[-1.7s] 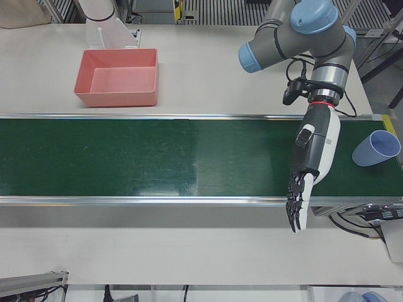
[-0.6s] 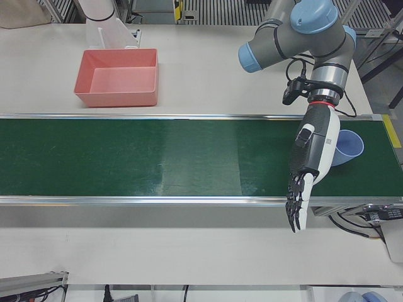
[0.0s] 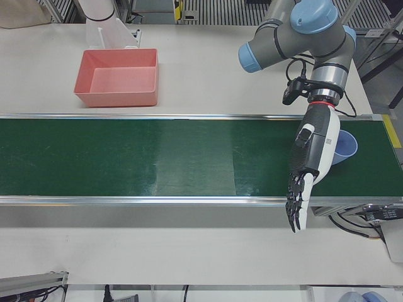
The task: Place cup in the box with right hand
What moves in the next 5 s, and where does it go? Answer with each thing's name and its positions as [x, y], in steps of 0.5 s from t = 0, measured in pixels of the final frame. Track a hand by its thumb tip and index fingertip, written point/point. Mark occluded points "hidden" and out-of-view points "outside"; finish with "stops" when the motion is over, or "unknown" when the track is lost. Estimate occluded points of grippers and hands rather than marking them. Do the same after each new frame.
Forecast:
blue plastic cup: [336, 148] [318, 148] [301, 147] [283, 147] [274, 147] [260, 147] [245, 147] [231, 147] [216, 147] [201, 147] [185, 147]

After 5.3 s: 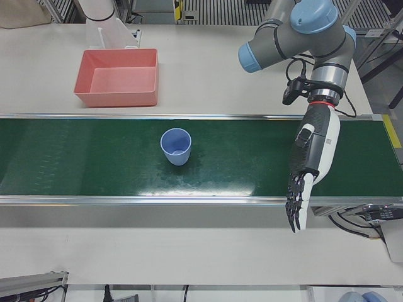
blue plastic cup: [176, 147] [161, 146] [147, 146] [134, 146] [120, 146] [105, 146] [91, 146] [76, 146] [62, 146] [48, 146] [34, 145]

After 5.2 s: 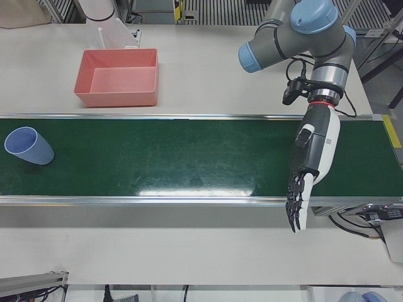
blue plastic cup: [29, 145] [18, 146] [7, 147] [1, 149] hidden hidden hidden hidden hidden hidden hidden

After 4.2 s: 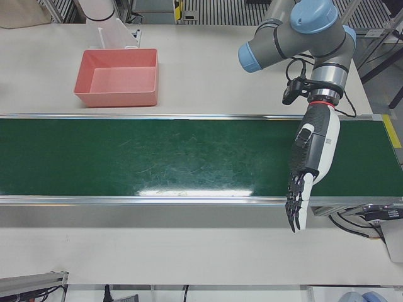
blue plastic cup: hidden hidden hidden hidden hidden [54, 45] [60, 47] [66, 51] [79, 64] [91, 77] [103, 89]
left robot hand: outside outside outside outside outside [61, 26]/[70, 55] [64, 27]/[74, 59] [67, 27]/[78, 62] outside outside outside

